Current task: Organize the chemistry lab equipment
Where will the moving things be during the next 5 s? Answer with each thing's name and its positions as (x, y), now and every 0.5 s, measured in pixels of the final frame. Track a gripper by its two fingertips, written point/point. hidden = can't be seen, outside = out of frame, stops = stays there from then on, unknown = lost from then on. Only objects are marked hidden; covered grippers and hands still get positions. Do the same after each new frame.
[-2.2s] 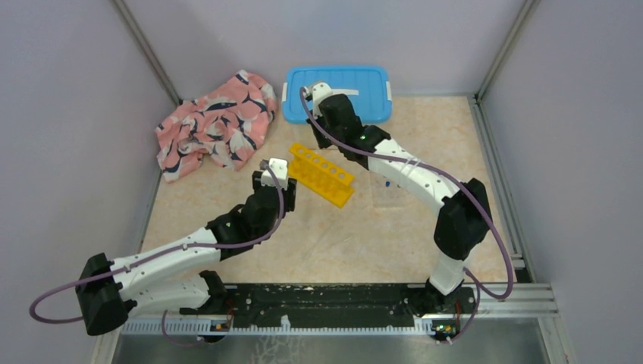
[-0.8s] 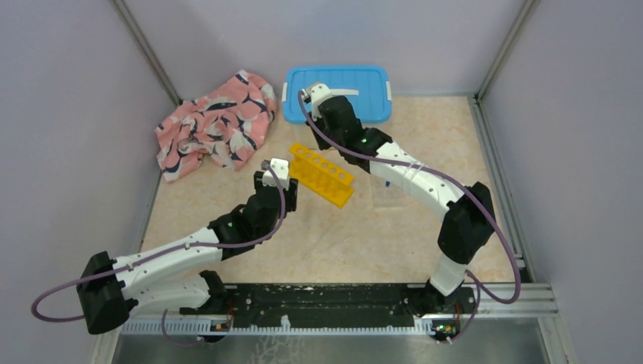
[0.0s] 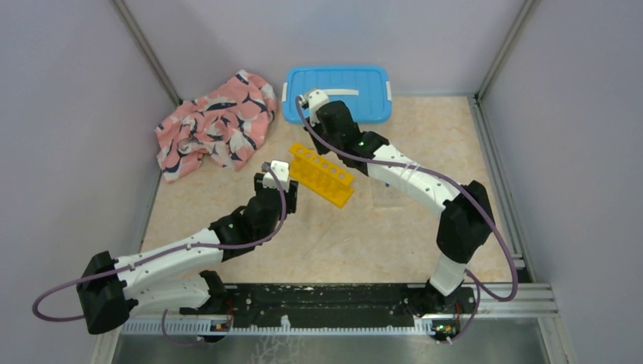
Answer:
clear glass test tube: (314, 150) (315, 155) (316, 161) stops
robot's left gripper: (275, 183)/(294, 187) (275, 183)/(294, 187) (275, 183)/(295, 187) (277, 183)/(296, 187) (277, 184)/(296, 188) (283, 187)/(302, 192) (307, 212)/(321, 222) (317, 225)/(326, 234) (322, 232)/(328, 238) (325, 233)/(325, 233) (328, 216)/(328, 216)
robot's right gripper: (313, 138)/(314, 138) (313, 146)/(314, 146) (312, 150)/(312, 149) (312, 154)/(313, 153) (309, 155)/(314, 152) (308, 158)/(321, 150) (317, 139)/(333, 133) (330, 137)/(346, 132) (332, 138)/(349, 133) (337, 139)/(353, 134) (345, 142)/(362, 138)

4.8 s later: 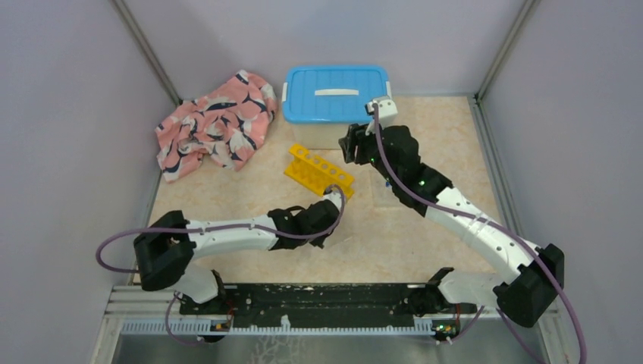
clear glass test tube: (321, 237) (323, 207) hidden (320, 133) (321, 122) (323, 123) (323, 126) (331, 135) (337, 146) (335, 161) (334, 175)
robot's left gripper: (322, 233)/(322, 233) (327, 184)/(327, 184) (324, 151)/(324, 151) (320, 127)/(320, 127) (324, 122)/(324, 122) (327, 124)/(327, 124) (328, 126)/(328, 126) (319, 136)/(327, 129) (300, 126)/(321, 120) (293, 122)/(314, 130) (316, 150)/(327, 163)
robot's right gripper: (341, 139)/(358, 135) (360, 140)/(378, 139) (362, 151)/(377, 150) (353, 149)/(365, 147) (341, 149)/(352, 148) (339, 149)/(345, 149) (341, 148)/(343, 148) (342, 150)/(343, 150) (342, 146)/(343, 146) (341, 163)/(342, 163) (344, 175)/(345, 175)

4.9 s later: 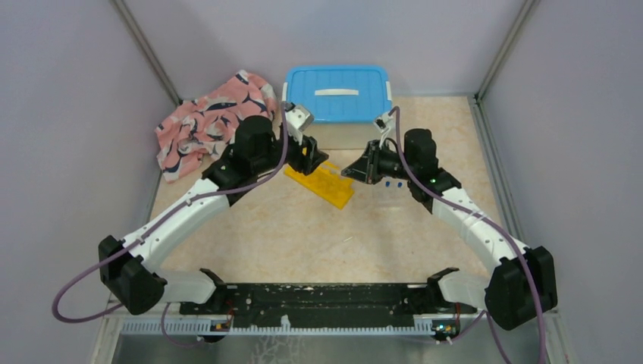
clear glass test tube: (334, 172) (336, 184) (337, 200) (334, 207) (333, 209) (333, 209) (333, 208) (336, 203) hidden hidden hidden
robot's left gripper: (314, 142)/(328, 155) (319, 172)/(327, 185) (325, 196)/(332, 209) (325, 201)/(329, 211) (324, 196)/(331, 210) (329, 205)/(331, 212) (332, 211)/(332, 211) (332, 211)/(332, 211) (341, 198)/(341, 198) (347, 181)/(347, 181) (349, 179)/(349, 179)
robot's right gripper: (343, 171)/(343, 171) (348, 183)/(348, 183) (346, 197)/(347, 196) (344, 205)/(345, 204) (342, 209)/(342, 209) (340, 210)/(341, 210) (340, 209)/(341, 209) (341, 198)/(349, 196) (350, 176)/(359, 173) (355, 163)/(364, 161) (353, 158)/(357, 158)

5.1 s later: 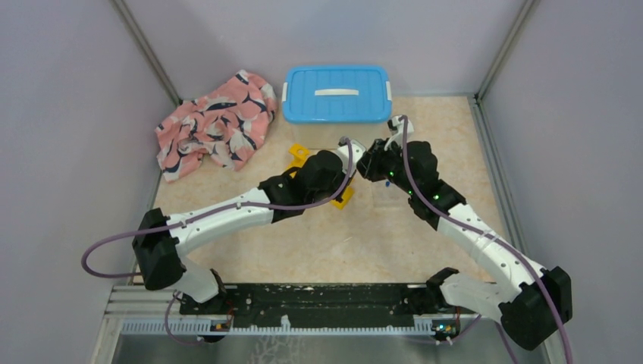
clear glass test tube: hidden hidden (337, 150) (335, 137) (330, 144) (328, 150) (328, 153) (327, 155) (326, 158) (326, 163) (325, 166)
robot's left gripper: (349, 179)/(349, 179) (333, 167)/(350, 179) (301, 157)/(327, 165) (283, 159)/(311, 162) (272, 159)/(299, 159) (269, 158)/(297, 157) stops
robot's right gripper: (352, 158)/(356, 158) (350, 157)/(351, 157) (343, 144)/(343, 144) (336, 125)/(337, 125) (327, 128)/(327, 127) (322, 129)/(322, 129) (321, 133)/(321, 132) (322, 136)/(323, 136) (321, 139)/(322, 139) (321, 145)/(321, 145) (320, 148)/(321, 147)

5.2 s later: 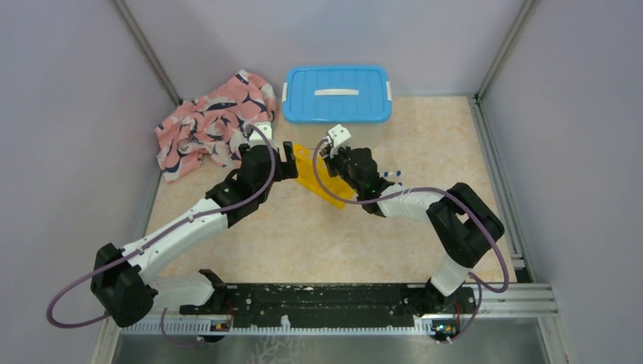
robot's left gripper: (265, 159)/(293, 157) (266, 159)/(293, 158) (265, 160)/(292, 158) (265, 161)/(292, 160) (263, 161)/(290, 160) (283, 181)/(304, 187) (316, 219)/(330, 233) (322, 240)/(333, 255) (330, 244)/(339, 256) (342, 247)/(342, 247) (337, 245)/(337, 245)
robot's right gripper: (321, 151)/(321, 151) (321, 152)/(321, 151) (320, 152)/(321, 151) (317, 157)/(325, 152) (319, 154)/(328, 148) (335, 139)/(346, 136) (361, 134)/(373, 134) (364, 139)/(376, 140) (367, 139)/(379, 140) (369, 139)/(381, 139) (372, 139)/(384, 140)

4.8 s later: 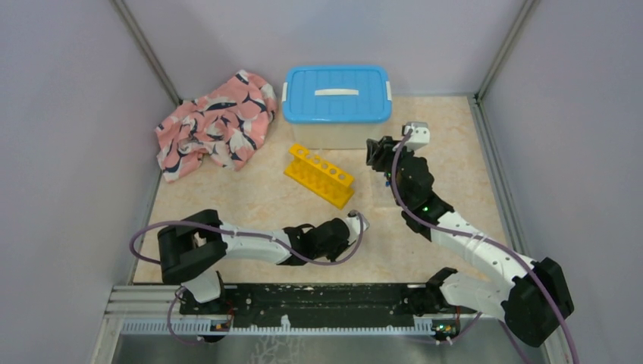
clear glass test tube: hidden hidden hidden (322, 202) (323, 198) (323, 198) (323, 198) (323, 193) (325, 182) (335, 167) (349, 163)
robot's left gripper: (344, 247)/(344, 247) (330, 228)/(330, 228) (328, 211)/(328, 211) (327, 207)/(327, 207) (326, 204)/(326, 204) (326, 202)/(326, 202) (327, 202)/(327, 202) (316, 192)/(329, 205) (289, 180)/(311, 190) (276, 169)/(301, 174) (268, 164)/(292, 166)
robot's right gripper: (370, 139)/(382, 139) (369, 144)/(381, 145) (345, 161)/(356, 160) (337, 183)/(345, 182) (333, 190)/(340, 189) (332, 191)/(337, 190) (332, 191)/(334, 191) (332, 190)/(332, 190) (333, 171)/(334, 171) (344, 151)/(345, 150) (347, 150)/(348, 149)

